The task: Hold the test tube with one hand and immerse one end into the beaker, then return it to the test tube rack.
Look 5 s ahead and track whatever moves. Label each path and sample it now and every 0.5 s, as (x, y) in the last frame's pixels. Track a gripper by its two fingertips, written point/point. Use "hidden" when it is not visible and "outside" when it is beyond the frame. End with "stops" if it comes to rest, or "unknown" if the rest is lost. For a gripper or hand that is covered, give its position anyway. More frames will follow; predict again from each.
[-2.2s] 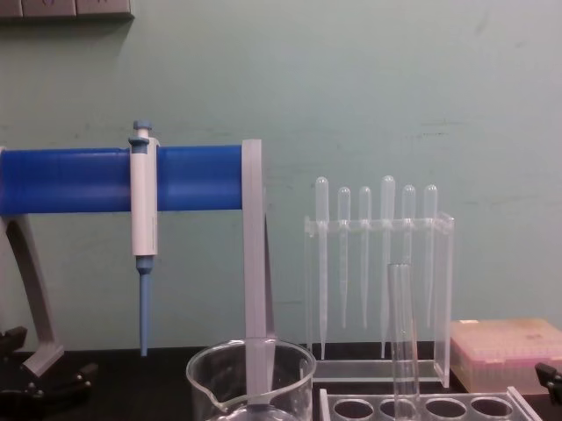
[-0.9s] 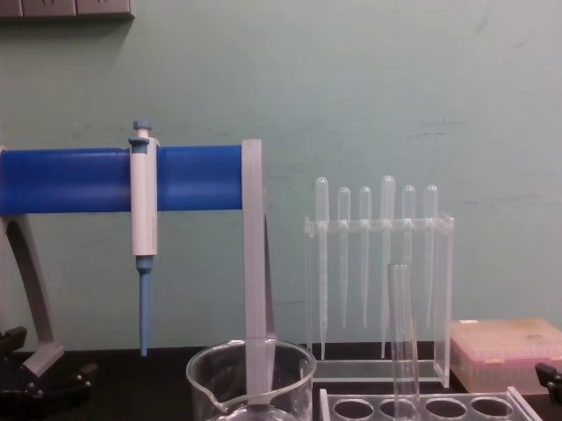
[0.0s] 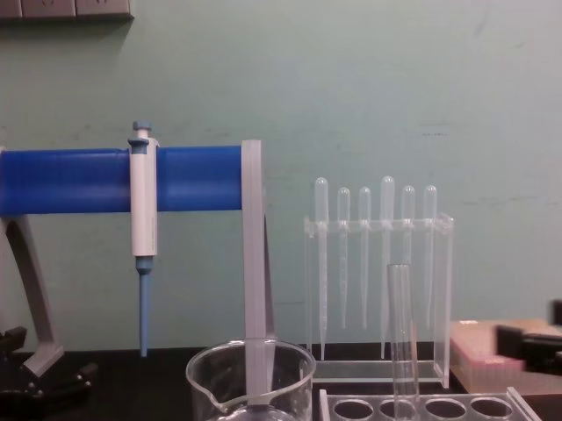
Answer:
glass test tube: (405, 385) (405, 385) (405, 385) (409, 384) (417, 372) (419, 350) (420, 326) (420, 302) (420, 293) (419, 288) (419, 288)
robot's right gripper: (498, 345)/(552, 315) (384, 352)/(431, 338) (350, 342)/(392, 333) (370, 334)/(390, 328) (384, 323)/(395, 319) (379, 290)/(390, 283) (377, 266)/(388, 258) (378, 256)/(389, 249) (377, 243)/(387, 237) stops

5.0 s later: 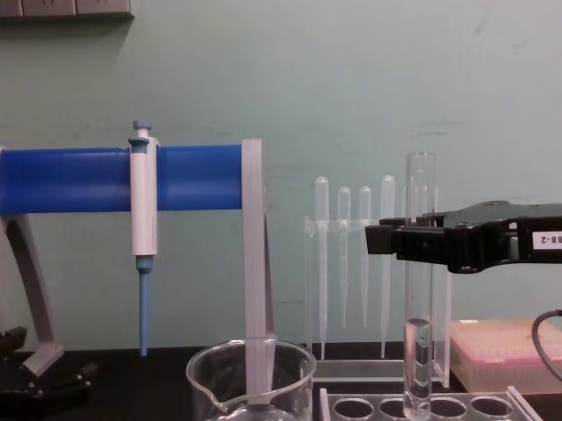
glass test tube: (419, 288) (419, 288) (419, 288) (419, 288) (419, 288) (415, 272) (336, 230) (269, 229) (256, 290) (256, 336) (256, 350)
robot's right gripper: (376, 242)/(386, 236) (376, 243)/(387, 236) (376, 243)/(387, 236) (376, 243)/(387, 236) (376, 243)/(387, 236) (376, 236)/(386, 229) (301, 189)/(312, 183) (221, 175)/(233, 170) (217, 252)/(228, 244) (216, 301)/(228, 293) (214, 326)/(226, 317)

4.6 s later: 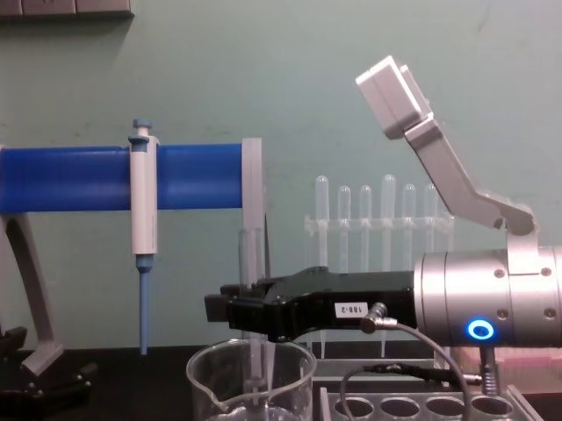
glass test tube: (256, 344) (256, 351) (256, 357) stops
robot's right gripper: (215, 307)/(226, 299) (215, 326)/(227, 317) stops

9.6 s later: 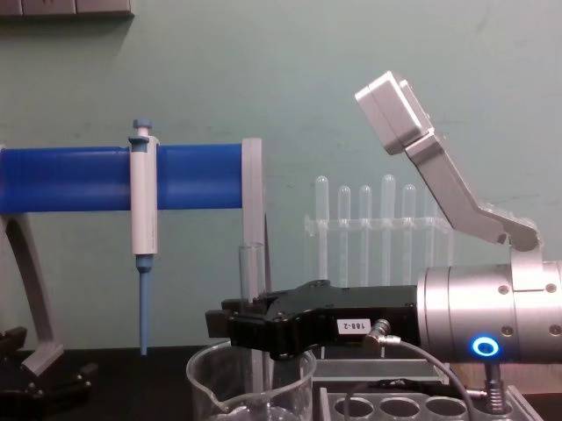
glass test tube: (256, 356) (256, 356) (256, 356) (256, 356) (257, 341) (271, 262) (330, 171) (398, 231) (400, 280) (400, 297) (403, 316)
robot's right gripper: (216, 324)/(228, 315) (216, 324)/(228, 315) (216, 324)/(228, 315) (216, 324)/(228, 315) (216, 324)/(228, 315) (218, 213)/(229, 206) (290, 130)/(300, 125) (355, 192)/(365, 185) (357, 235)/(367, 228) (357, 255)/(367, 247) (362, 270)/(371, 262)

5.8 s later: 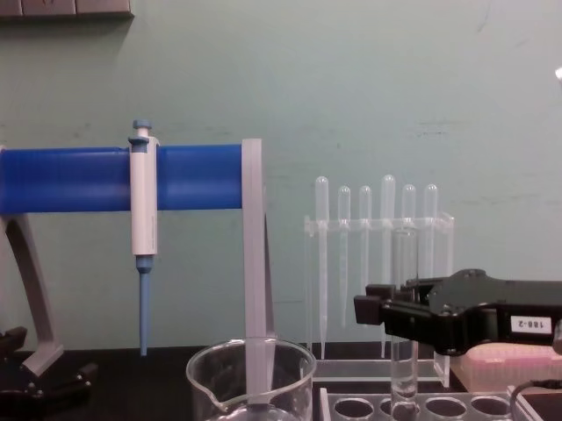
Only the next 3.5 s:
glass test tube: (405, 353) (405, 374) (405, 383) stops
robot's right gripper: (363, 311)/(372, 301) (363, 333)/(372, 323) (359, 350)/(379, 328) (428, 396)/(465, 343) (537, 358)/outside (538, 380)/outside (538, 374)/outside (538, 375)/outside

